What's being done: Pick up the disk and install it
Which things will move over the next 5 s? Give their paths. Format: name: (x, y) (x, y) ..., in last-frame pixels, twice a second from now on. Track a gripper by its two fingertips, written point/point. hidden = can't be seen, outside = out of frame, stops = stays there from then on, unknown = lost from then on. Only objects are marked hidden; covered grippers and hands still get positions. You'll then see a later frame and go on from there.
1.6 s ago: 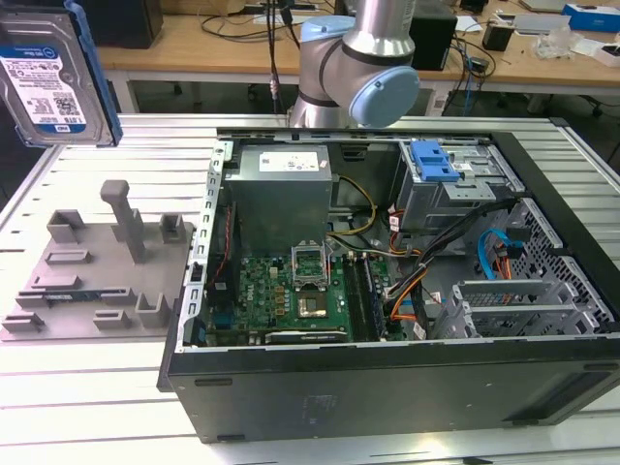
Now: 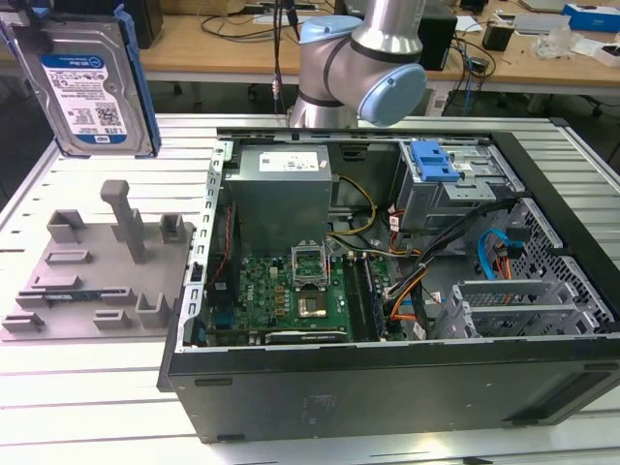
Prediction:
hard disk in blue caddy: (86, 86) (100, 92) (114, 97) (128, 102) (152, 109) (169, 115) (189, 121) (208, 127) (227, 133) (246, 139) (271, 148)
gripper: (50, 50)/(38, 61) (68, 53)/(57, 65) (83, 59)/(73, 71) (95, 65)/(85, 77) (118, 70)/(109, 83) (135, 75)/(127, 88) (153, 80)/(146, 94) (170, 85)/(163, 99) (190, 91)/(185, 106) (214, 98)/(210, 114) (233, 104)/(230, 120)

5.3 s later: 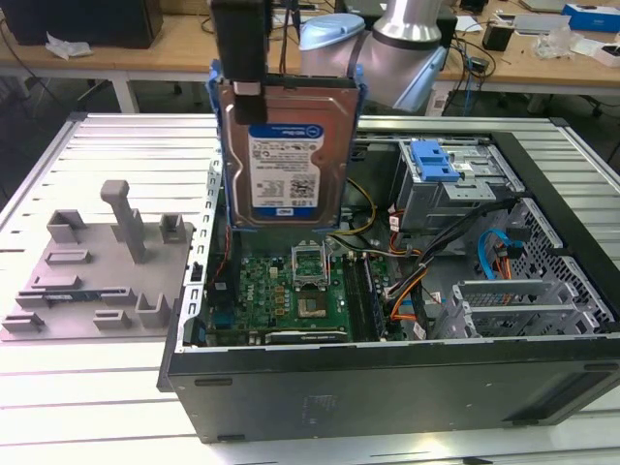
hard disk in blue caddy: (286, 153) (321, 162) (353, 171) (372, 177) (384, 180) (384, 180) (385, 180) (417, 186) (449, 193) (481, 199) (514, 205)
gripper: (249, 108)/(247, 125) (277, 116)/(277, 134) (312, 124)/(314, 144) (347, 132)/(352, 152) (349, 133)/(353, 153) (349, 133)/(354, 153) (349, 133)/(354, 153) (352, 133)/(357, 153) (374, 134)/(380, 154) (410, 139)/(419, 160) (468, 150)/(482, 172)

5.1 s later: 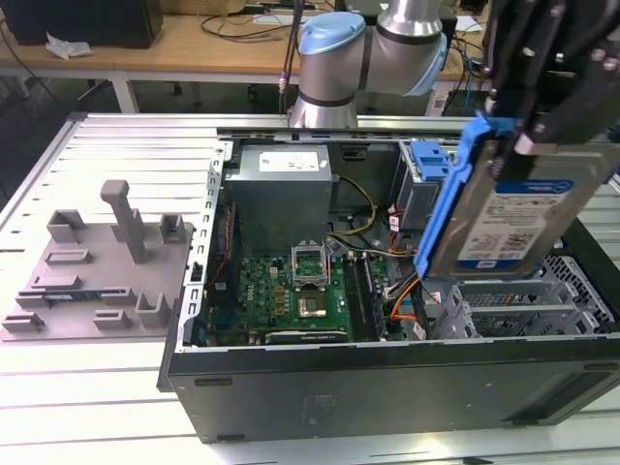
hard disk in blue caddy: (520, 206) (534, 209) (548, 211) (561, 214) (569, 214) (568, 213) (569, 211) (572, 210) stops
gripper: (483, 152)/(497, 175) (522, 158)/(540, 182) (550, 162)/(569, 185) (556, 162)/(577, 186) (556, 162)/(577, 186) (555, 161)/(576, 185) (553, 158)/(572, 181) (555, 157)/(575, 180) (561, 157)/(581, 179) (561, 155)/(581, 177) (558, 154)/(577, 176)

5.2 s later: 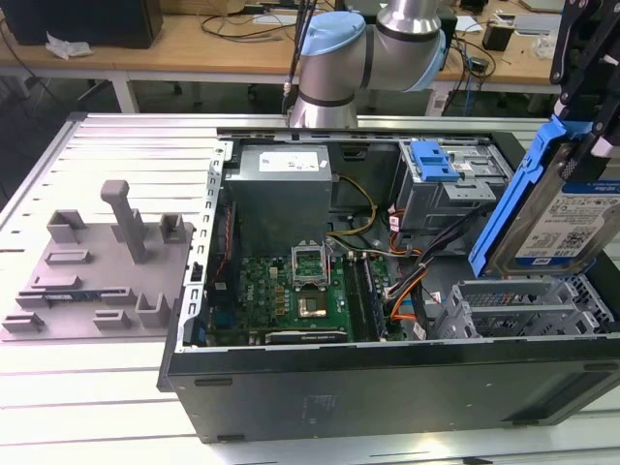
hard disk in blue caddy: (571, 204) (571, 204) (570, 204) (570, 204) (569, 205) (569, 207) (568, 209) (567, 210) (567, 212) (566, 215) (566, 218)
gripper: (557, 153)/(576, 175) (556, 154)/(575, 175) (556, 154)/(575, 175) (556, 154)/(575, 175) (555, 155)/(575, 177) (554, 156)/(574, 178) (553, 158)/(573, 180) (552, 160)/(572, 182) (551, 162)/(571, 184) (551, 165)/(570, 187) (551, 169)/(570, 191)

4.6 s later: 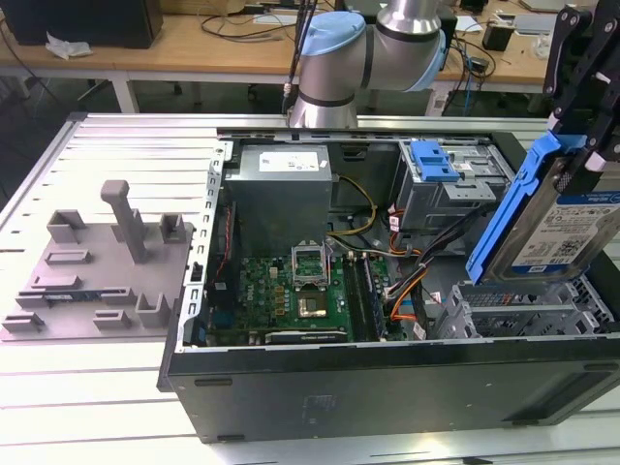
hard disk in blue caddy: (566, 215) (566, 219) (564, 222) (563, 224) (561, 227) (560, 229) (559, 231) (557, 233) (556, 235) (555, 238) (553, 241)
gripper: (551, 166)/(570, 188) (551, 170)/(570, 192) (550, 173)/(569, 195) (548, 176)/(567, 198) (547, 179)/(565, 201) (546, 181)/(563, 204) (544, 183)/(562, 205) (544, 184)/(561, 207) (544, 187)/(561, 210) (543, 191)/(559, 214) (541, 195)/(557, 218)

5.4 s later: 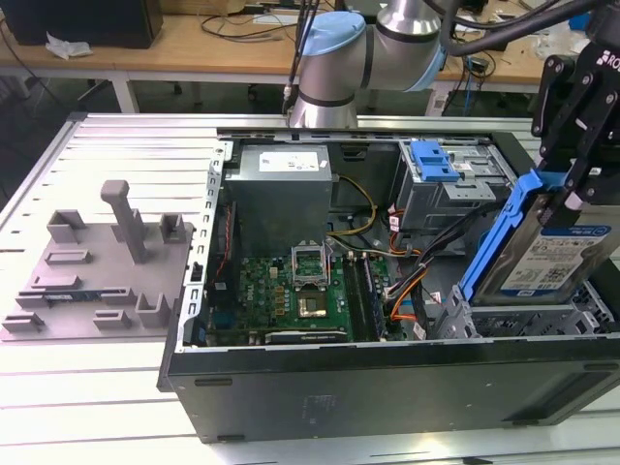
hard disk in blue caddy: (551, 243) (536, 266) (520, 289) (505, 311) (502, 316) stops
gripper: (538, 199)/(554, 221) (536, 202)/(552, 225) (534, 206)/(549, 229) (524, 218)/(543, 248) (523, 217)/(544, 251) (523, 217)/(544, 252) (523, 217)/(544, 252) (521, 215)/(542, 249) (513, 202)/(533, 232) (520, 191)/(541, 219) (538, 188)/(561, 214)

